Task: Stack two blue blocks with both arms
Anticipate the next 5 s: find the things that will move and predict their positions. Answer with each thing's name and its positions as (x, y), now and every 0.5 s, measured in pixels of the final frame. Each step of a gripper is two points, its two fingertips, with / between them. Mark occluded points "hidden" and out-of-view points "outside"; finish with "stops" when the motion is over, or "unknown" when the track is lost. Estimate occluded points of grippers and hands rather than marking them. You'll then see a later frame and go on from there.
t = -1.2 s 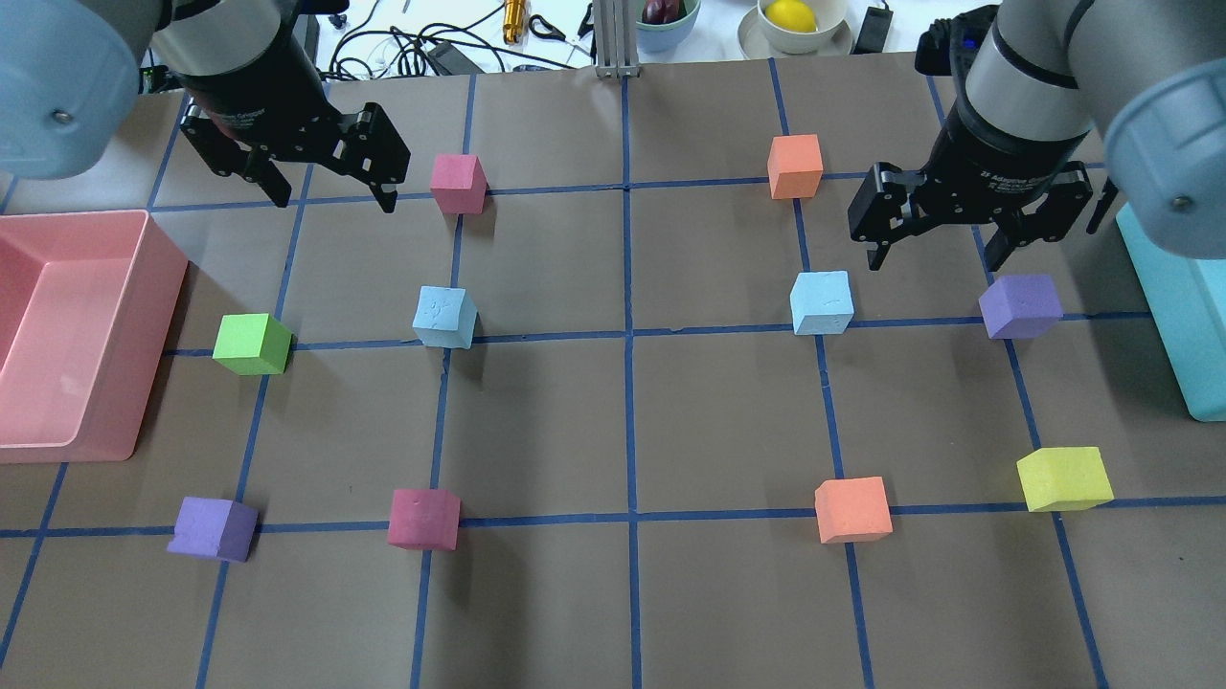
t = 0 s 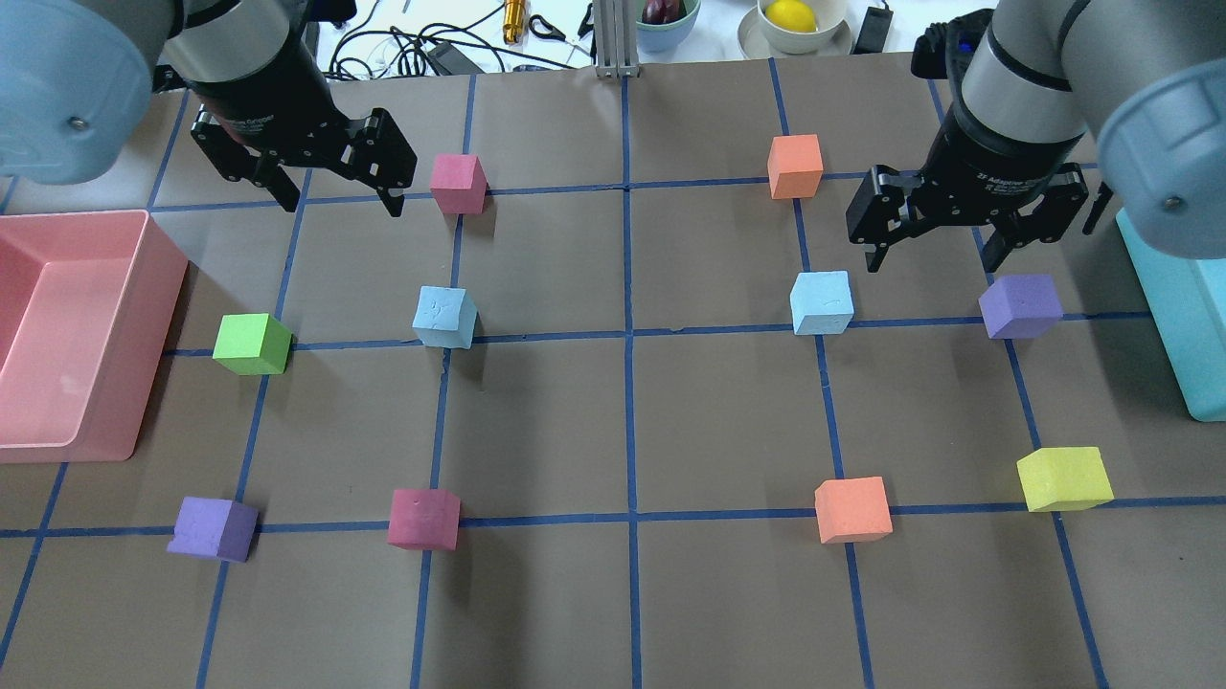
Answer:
light blue block: (822, 302) (822, 302) (822, 302) (822, 302) (822, 302) (822, 302) (808, 310) (734, 355) (660, 400) (629, 420) (626, 424)
robot's left gripper: (302, 205)/(397, 209) (341, 207)/(425, 211) (371, 243)/(447, 248) (389, 286)/(459, 293) (402, 303)/(468, 309) (411, 307)/(475, 313) (414, 309)/(478, 314) (417, 309)/(479, 314) (424, 310)/(470, 315) (426, 305)/(462, 308) (422, 296)/(460, 300)
robot's right gripper: (874, 263)/(980, 264) (872, 263)/(979, 264) (843, 250)/(935, 250) (812, 246)/(887, 240) (797, 273)/(866, 266) (794, 309)/(859, 304) (802, 300)/(844, 298) (699, 323)/(744, 327) (623, 403)/(669, 406) (605, 428)/(650, 430) (607, 428)/(651, 429)

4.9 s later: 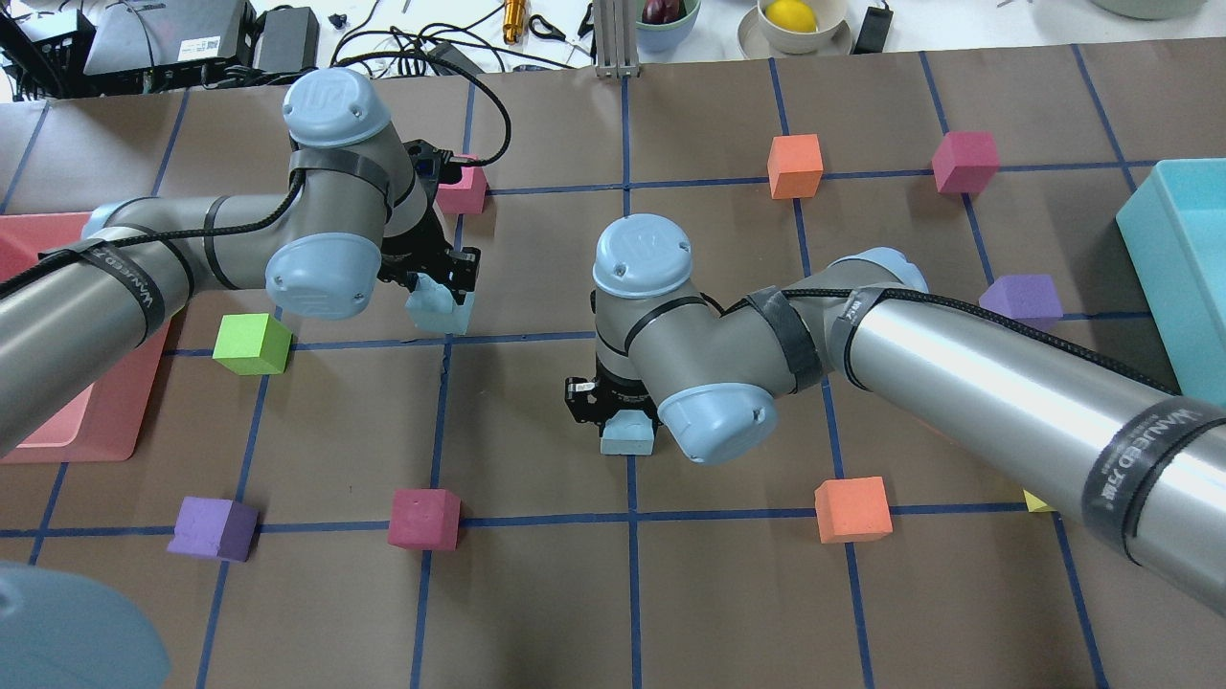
light blue block: (441, 304) (432, 311) (449, 323) (519, 348) (566, 372) (613, 395) (624, 404) stops
robot's left gripper: (424, 296)/(461, 300) (412, 301)/(448, 305) (430, 313)/(468, 315) (516, 346)/(555, 346) (581, 366)/(620, 365) (604, 387)/(642, 387) (606, 396)/(644, 395) (601, 406)/(642, 405) (597, 391)/(653, 389) (558, 345)/(629, 344) (391, 254)/(475, 256)
robot's right gripper: (607, 429)/(651, 430) (600, 411)/(669, 413) (645, 340)/(720, 345) (739, 266)/(826, 272) (812, 245)/(910, 240) (882, 236)/(988, 224) (854, 240)/(955, 238) (884, 246)/(991, 246) (894, 245)/(1005, 245) (876, 250)/(984, 251) (871, 248)/(978, 250)

